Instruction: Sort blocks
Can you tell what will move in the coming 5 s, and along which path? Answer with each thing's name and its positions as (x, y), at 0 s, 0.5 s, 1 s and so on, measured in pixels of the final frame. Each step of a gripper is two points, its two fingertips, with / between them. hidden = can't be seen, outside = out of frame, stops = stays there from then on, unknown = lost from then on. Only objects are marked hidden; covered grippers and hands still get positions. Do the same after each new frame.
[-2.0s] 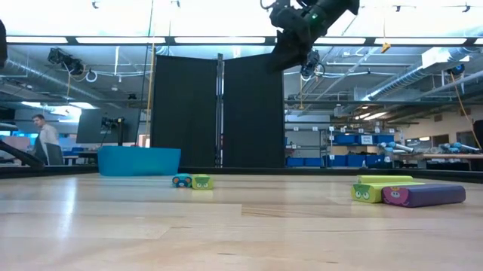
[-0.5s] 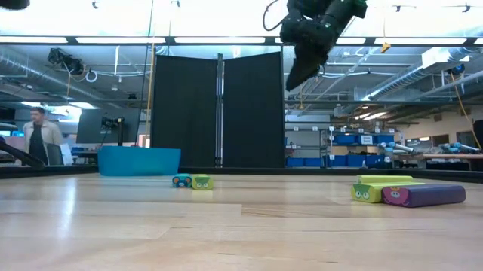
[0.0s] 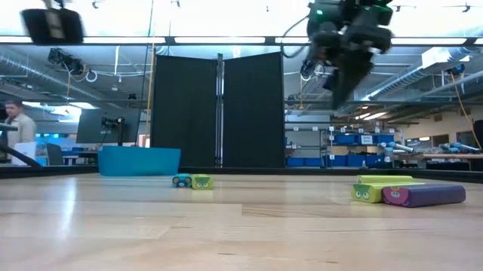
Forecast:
lime green block: (385, 181) (385, 181) (385, 181) (385, 181) (385, 181) (367, 163) (259, 50) (251, 11) (249, 7) stops
robot's left gripper: outside (144, 21)/(144, 21) (197, 26)/(197, 26) (217, 23)/(217, 23) (217, 26)/(217, 26) (216, 36)/(216, 35) (218, 31)/(218, 30) (227, 27)/(226, 16) (242, 23)/(237, 3) (259, 9)/outside (259, 3)/outside
robot's right gripper: (338, 99)/(332, 106) (393, 131)/(382, 137) (367, 128)/(357, 133) (378, 144)/(367, 149) (391, 176)/(378, 176) (368, 168)/(363, 169) (254, 43)/(255, 52) (250, 0)/(251, 11) outside/(249, 4) outside/(249, 1) outside

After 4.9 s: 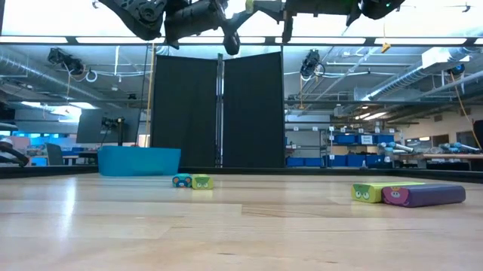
lime green block: (250, 5) (250, 4) (242, 5) (182, 61) hidden hidden hidden hidden hidden hidden hidden
robot's left gripper: (260, 5)/outside outside (250, 6)/outside (182, 68)/(182, 62) (154, 128)/(155, 125) (145, 155)/(147, 153) (139, 160)/(142, 158) (154, 124)/(157, 120) (171, 81)/(166, 74) (180, 109)/(179, 109) (191, 137)/(191, 137)
robot's right gripper: outside outside/(251, 0) outside (265, 6)/(265, 7) (262, 8)/(262, 9) (260, 4)/(260, 5) stops

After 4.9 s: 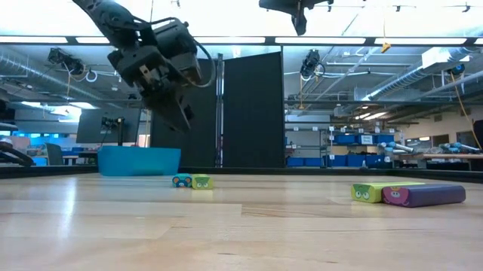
lime green block: (202, 181) (202, 181) (202, 181) (202, 181) (202, 181) (200, 181) (193, 179) (191, 171) (187, 125) (156, 123) (137, 136)
teal block: (183, 180) (171, 180) (158, 181) (156, 181) stops
robot's left gripper: (187, 130)/(187, 130) (188, 160)/(188, 159) (163, 171)/(163, 171) (164, 124)/(163, 123) (202, 120)/(200, 118) (204, 149)/(184, 146) (209, 184)/(186, 188) (202, 181)/(193, 183) (198, 124)/(198, 123) (156, 121)/(159, 120) (137, 139)/(140, 139)
robot's right gripper: (260, 2)/(260, 3) (262, 8)/(262, 9) (263, 10)/(263, 11) (265, 12)/(265, 15) (295, 4)/(295, 7) (311, 12)/(311, 16) (312, 11)/(312, 15) (312, 13)/(312, 16) (309, 12)/(309, 15) (303, 18)/(303, 21) (281, 23)/(282, 25)

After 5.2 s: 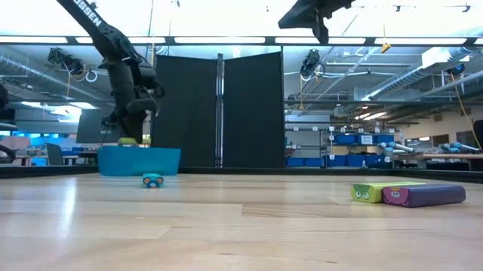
purple block: (423, 195) (423, 195) (423, 195) (423, 195) (423, 195) (423, 195) (423, 195) (426, 195) (429, 196) (451, 198) (454, 196)
robot's left gripper: (137, 142)/(140, 142) (134, 160)/(137, 159) (142, 151)/(148, 148) (174, 90)/(174, 89) (191, 55)/(191, 54) stops
robot's right gripper: (279, 23)/(280, 25) (278, 22)/(279, 24) (278, 23)/(279, 25) (278, 9)/(279, 11) (300, 11)/(300, 13) (417, 45)/(411, 52) (449, 159)/(415, 162) (441, 179)/(406, 179) (466, 196)/(426, 194) outside/(447, 187) outside/(442, 187)

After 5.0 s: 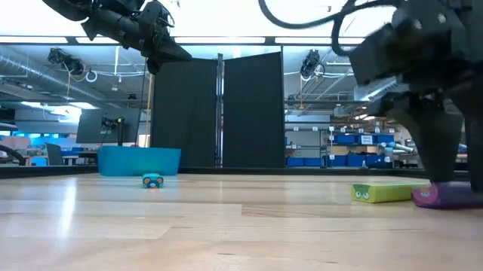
purple block: (454, 196) (460, 179) (478, 102) hidden hidden hidden hidden hidden hidden hidden hidden
robot's left gripper: (191, 58)/(191, 58) (191, 58)/(191, 58) (191, 57)/(191, 57) (191, 57)/(191, 57) (191, 58)/(191, 58) (189, 61)/(189, 60) (179, 55)/(178, 55) (166, 70)/(165, 70) (150, 106)/(143, 104) (174, 151)/(150, 147) (164, 178)/(133, 177)
robot's right gripper: outside/(442, 187) outside/(461, 207) outside outside outside outside outside (423, 121)/(421, 122) (424, 110)/(423, 111) (435, 102)/(434, 103) (431, 99)/(430, 100)

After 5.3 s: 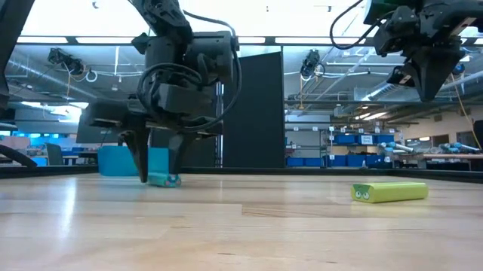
teal block: (163, 180) (165, 180) (163, 181) (163, 181) (163, 181) (165, 181) (164, 162) hidden hidden hidden hidden
robot's left gripper: (171, 180)/(143, 181) (163, 163)/(162, 163) (152, 87)/(152, 87) (149, 94)/(147, 92) (183, 151)/(163, 148) (172, 184)/(148, 185) (156, 178)/(144, 178) (128, 61)/(116, 54) outside outside outside
robot's right gripper: (430, 99)/(429, 100) (419, 100)/(418, 101) (385, 91)/(385, 92) (392, 80)/(391, 82) (394, 79)/(392, 81) (394, 79)/(393, 80) (390, 81)/(389, 82) (361, 75)/(360, 76) (347, 66)/(346, 68) stops

